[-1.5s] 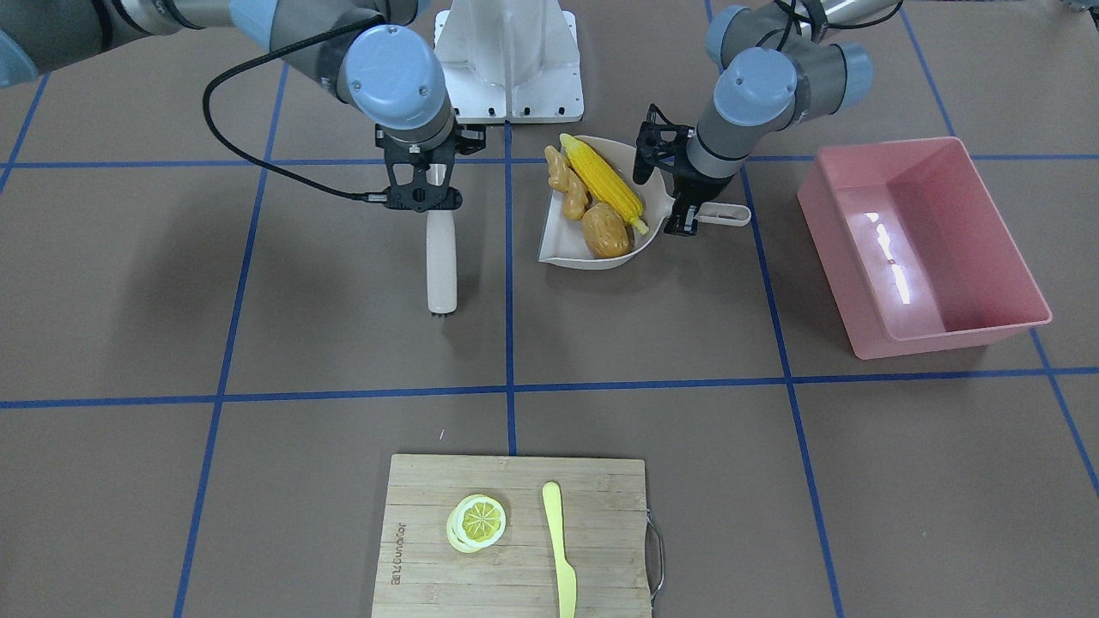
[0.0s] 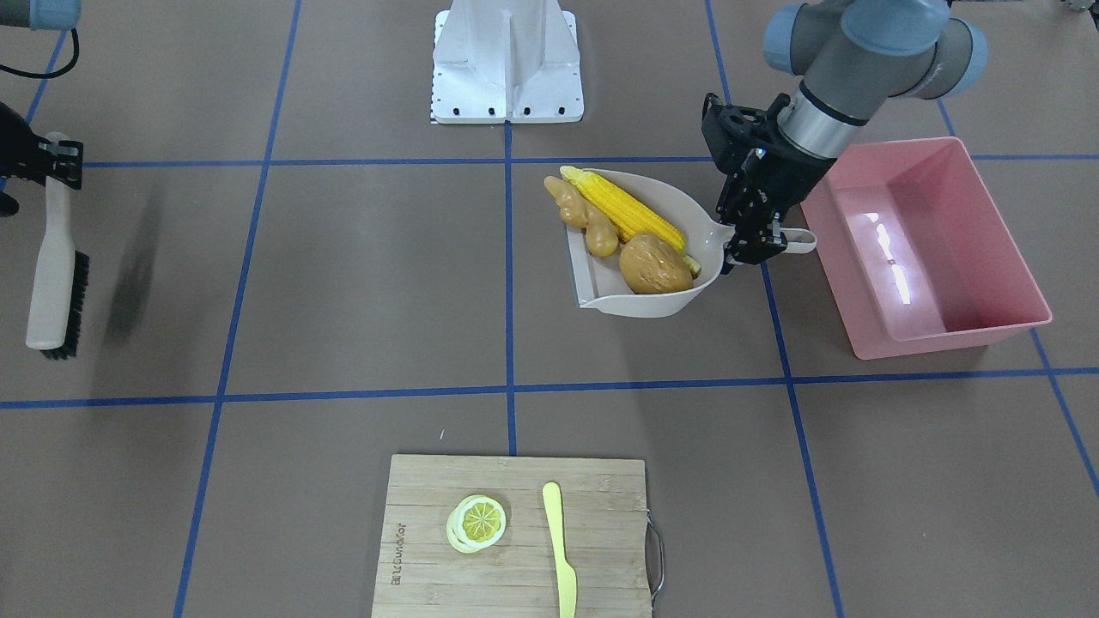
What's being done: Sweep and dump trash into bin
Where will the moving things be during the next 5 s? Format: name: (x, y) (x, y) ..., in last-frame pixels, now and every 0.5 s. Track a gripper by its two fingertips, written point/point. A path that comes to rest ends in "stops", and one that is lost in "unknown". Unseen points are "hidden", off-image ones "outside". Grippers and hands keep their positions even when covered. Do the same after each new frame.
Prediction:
white dustpan: (659, 242) (794, 223) (929, 203) (1033, 190) (1057, 192) (1081, 195) (1085, 196) (1084, 199) (1073, 200) (1046, 196) (1018, 197)
white brush with black bristles: (57, 258) (36, 264) (15, 270) (0, 274) stops
yellow corn cob: (625, 209) (746, 192) (867, 175) (962, 163) (987, 163) (1012, 163) (990, 176) (926, 192) (866, 207) (871, 216) (871, 216)
brown potato: (654, 264) (794, 240) (934, 215) (1038, 195) (1048, 188) (1058, 180) (977, 214) (913, 271) (900, 318) stops
tan ginger root: (580, 215) (709, 204) (837, 193) (933, 188) (941, 195) (948, 203) (902, 217) (871, 225) hidden hidden hidden
robot's left gripper: (711, 265)/(711, 265) (825, 259)/(825, 259) (968, 210)/(968, 210) (1064, 171)/(1064, 171) outside outside outside outside outside outside (1054, 205)/(1054, 205)
robot's right gripper: (84, 183)/(62, 183) (15, 182)/outside outside outside outside (0, 190)/outside (12, 188)/outside outside outside outside outside

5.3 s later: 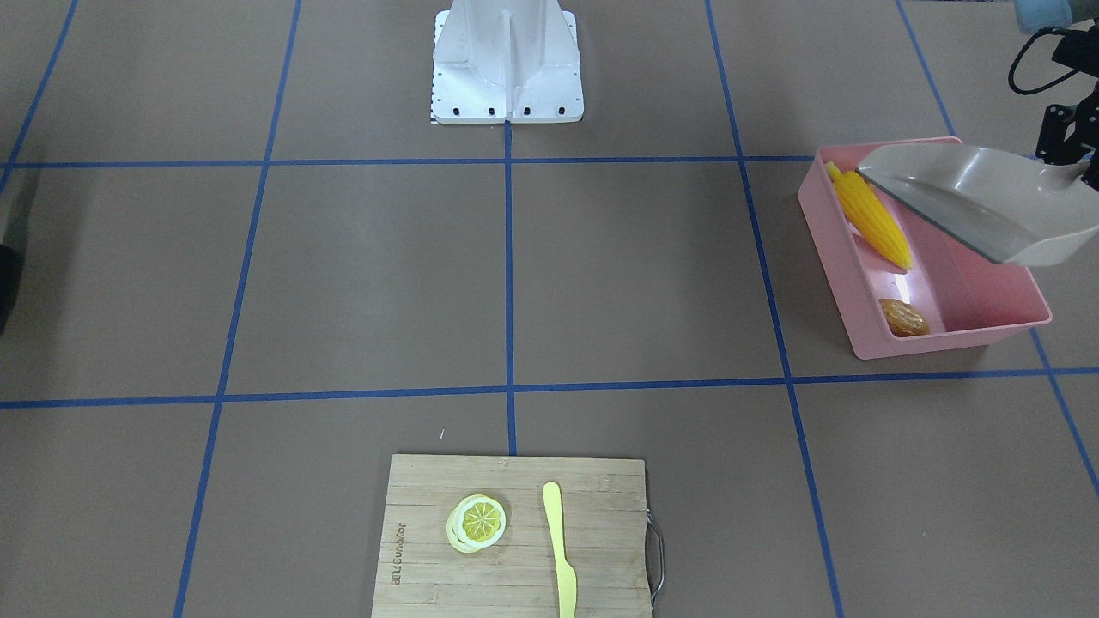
white dustpan: (999, 197) (851, 232) (721, 265) (647, 287) (622, 300) (615, 305) (607, 309) (598, 310) (589, 311) stops
robot's left gripper: (973, 224)/(973, 224) (893, 247)/(893, 247) (775, 282)/(775, 282) (688, 295)/(688, 295) (673, 304)/(673, 304) (669, 313)/(669, 313) (663, 312)/(663, 312) (651, 311)/(651, 311) (643, 316)/(643, 315) (645, 329)/(643, 301) (662, 339)/(654, 283)

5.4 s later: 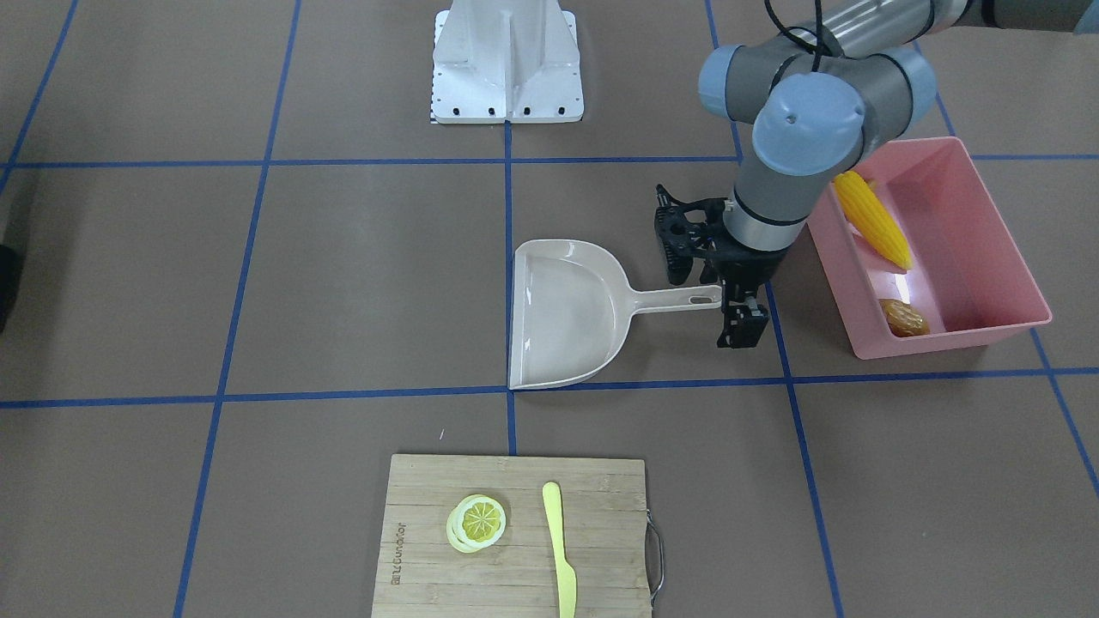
robot's left gripper: (723, 344)/(706, 287) (870, 373)/(828, 314) (1001, 351)/(939, 296) outside/(1057, 249) outside outside stops

